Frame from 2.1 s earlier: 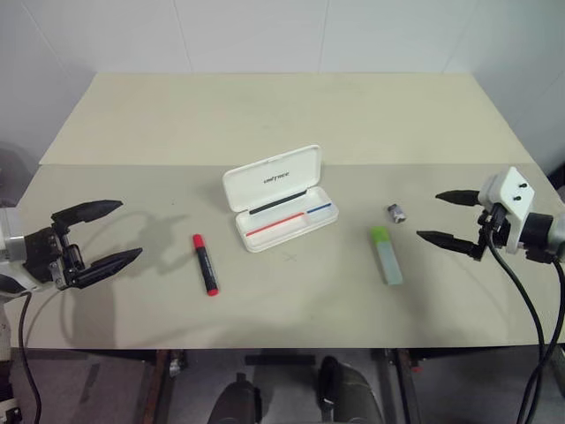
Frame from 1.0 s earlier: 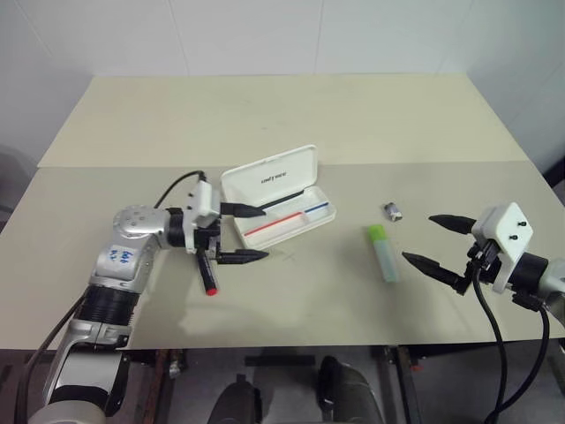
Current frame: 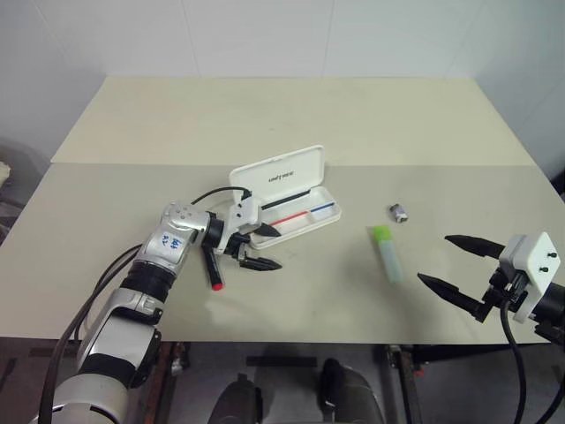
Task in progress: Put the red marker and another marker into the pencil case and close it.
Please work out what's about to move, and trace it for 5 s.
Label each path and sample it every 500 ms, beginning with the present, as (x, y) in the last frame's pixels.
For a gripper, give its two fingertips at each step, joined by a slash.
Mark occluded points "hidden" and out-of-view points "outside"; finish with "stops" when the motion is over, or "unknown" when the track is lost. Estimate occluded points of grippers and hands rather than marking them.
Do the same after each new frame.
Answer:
white pencil case: (284, 198) (287, 197) (293, 204) (299, 223) (300, 235) stops
left gripper: (282, 235)/(282, 267) (274, 234)/(277, 249) (272, 241)/(274, 248) (273, 260)/(276, 267) (277, 267)/(274, 284) (291, 254)/(284, 300) (297, 223)/(299, 277) (264, 189)/(286, 235) (202, 214)/(244, 231) (155, 236)/(213, 230) (171, 246)/(214, 242)
right gripper: (444, 238)/(417, 275) (447, 227)/(418, 263) (447, 226)/(419, 264) (444, 237)/(420, 281) (444, 238)/(421, 285) (445, 232)/(420, 278) (434, 231)/(409, 273) (420, 224)/(398, 266) (410, 213)/(398, 260) (403, 204)/(398, 255) (406, 203)/(398, 251)

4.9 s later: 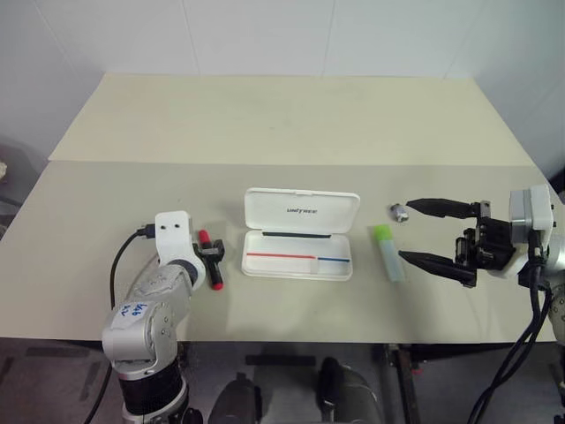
black marker with red cap: (211, 260) (189, 266) (188, 205) (188, 129) (292, 180) (300, 228) (298, 239) (293, 242) stops
left gripper: (168, 246)/(219, 241) (182, 249)/(196, 246) (194, 185)/(205, 188) (209, 108)/(218, 119) (318, 168)/(320, 184) (321, 220)/(328, 236) (318, 233)/(320, 244) (323, 223)/(322, 261) (345, 199)/(350, 252) (286, 193)/(302, 243) (245, 212)/(263, 268)
right gripper: (406, 203)/(398, 252) (407, 201)/(397, 250) (411, 203)/(398, 249) (415, 204)/(398, 247) (445, 238)/(423, 284) (459, 248)/(432, 291) (446, 246)/(418, 288) (448, 245)/(419, 285) (433, 246)/(406, 284) (403, 231)/(373, 257) (397, 231)/(367, 250)

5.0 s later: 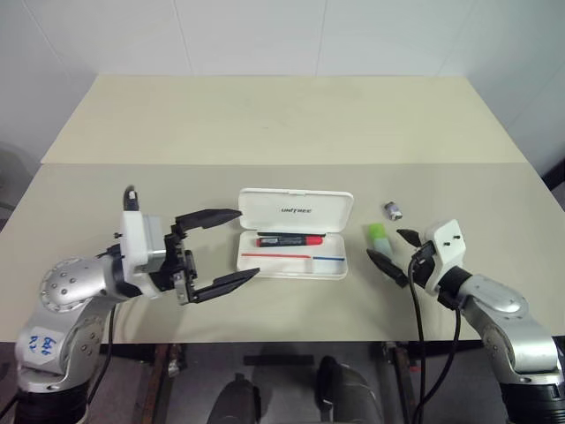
white pencil case: (294, 234) (292, 234) (290, 234) (289, 234) (287, 235) (286, 235) (284, 235) (280, 236) stops
black marker with red cap: (290, 241) (288, 241) (286, 242) (284, 242) (283, 242) (281, 243) (280, 243) (276, 243) stops
green highlighter: (384, 252) (383, 251) (381, 251) (368, 251) (342, 250) (315, 249) (284, 266) (259, 269) (250, 264) (253, 264) (257, 268)
small grey eraser: (393, 211) (391, 210) (387, 211) (385, 211) (385, 209) (384, 208) (384, 208) (379, 207) stops
left gripper: (242, 213)/(260, 269) (192, 222)/(207, 276) (171, 216)/(185, 270) (164, 215)/(178, 270) (163, 221)/(175, 276) (161, 228)/(172, 282) (160, 237)/(172, 293) (160, 236)/(175, 293) (160, 235)/(175, 292) (159, 232)/(175, 288) (160, 223)/(176, 280)
right gripper: (396, 231)/(366, 250) (395, 239)/(366, 253) (387, 243)/(367, 251) (370, 243)/(356, 252) (340, 241)/(331, 256) (310, 239)/(307, 259) (279, 256)/(278, 277) (254, 259)/(254, 278) (245, 253)/(244, 273) (251, 252)/(252, 281) (264, 253)/(269, 300)

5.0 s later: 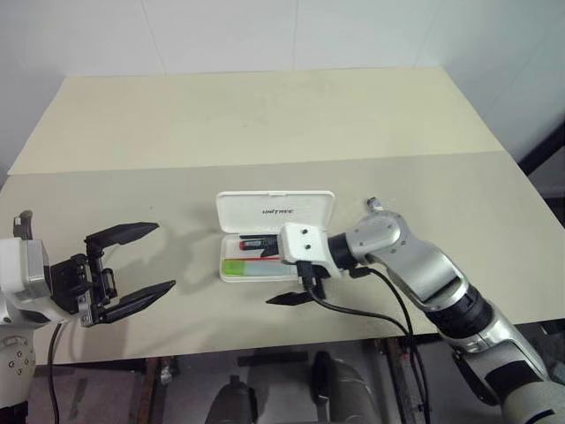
white pencil case: (276, 236) (278, 236) (274, 235) (274, 235) (274, 235) (270, 236) (266, 236) (264, 237) (272, 237) stops
small grey eraser: (375, 206) hidden (372, 206) (373, 206) (373, 206) (369, 205) (364, 204) (360, 203) (362, 208) (367, 186) (359, 184)
left gripper: (159, 225)/(176, 282) (170, 199)/(185, 259) (222, 159)/(237, 224) (182, 153)/(193, 218) (142, 148)/(149, 212) (156, 171)/(158, 232) (184, 174)/(187, 229) (206, 178)/(209, 227) (205, 178)/(209, 227) (214, 184)/(215, 237) (202, 215)/(202, 275)
right gripper: (260, 255)/(266, 302) (313, 227)/(308, 271) (382, 212)/(359, 242) (380, 201)/(356, 224) (379, 191)/(353, 206) (373, 189)/(348, 205) (367, 188)/(344, 205) (362, 188)/(342, 205) (360, 201)/(351, 209) (365, 178)/(357, 183) (353, 177)/(348, 184)

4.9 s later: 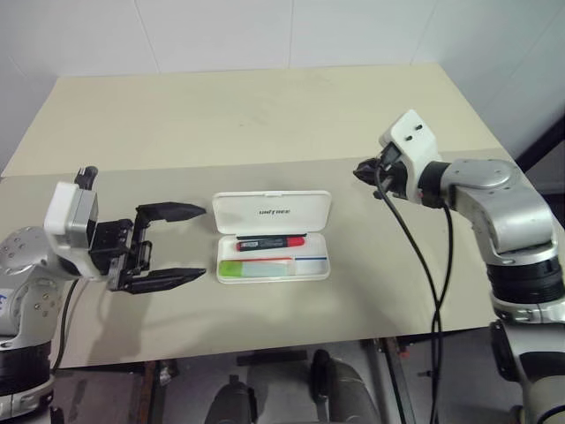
white pencil case: (272, 237) (270, 237) (270, 237) (270, 237) (271, 237) (271, 237) (271, 237) (271, 237) (271, 238) (273, 243) (275, 251)
small grey eraser: (365, 172) (338, 229) (324, 243) (310, 257) (310, 263) (312, 266) stops
left gripper: (207, 211)/(207, 270) (184, 232)/(184, 296) (168, 245)/(169, 308) (152, 257)/(154, 321) (150, 236)/(159, 297) (154, 199)/(169, 250) (165, 164)/(176, 187) (197, 167)/(198, 171) (232, 186)/(233, 190) (240, 200)/(240, 203) (250, 216)/(250, 219)
right gripper: (358, 165)/(353, 172) (330, 223)/(328, 233) (315, 235)/(313, 248) (300, 247)/(299, 262) (308, 237)/(306, 268) (329, 222)/(325, 265) (352, 213)/(341, 253) (374, 214)/(356, 255) (391, 227)/(371, 267) (399, 220)/(378, 262) (411, 209)/(389, 254)

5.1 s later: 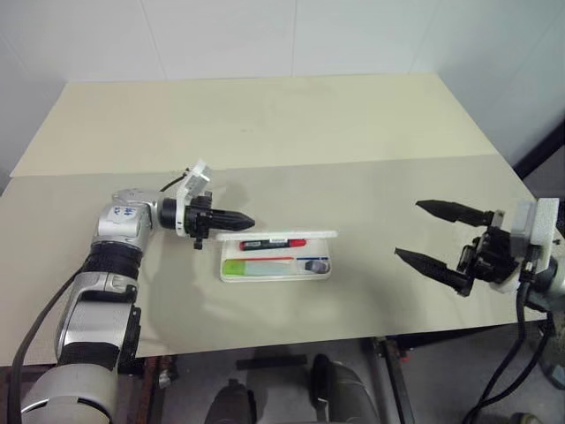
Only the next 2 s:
left gripper: (254, 221)/(254, 224) (264, 246)/(264, 249) (270, 258)/(269, 261) (273, 256)/(272, 260) (278, 217)/(278, 221)
right gripper: (416, 203)/(395, 250) (440, 185)/(422, 236) (448, 200)/(433, 249) (450, 193)/(433, 243) (427, 193)/(410, 241)

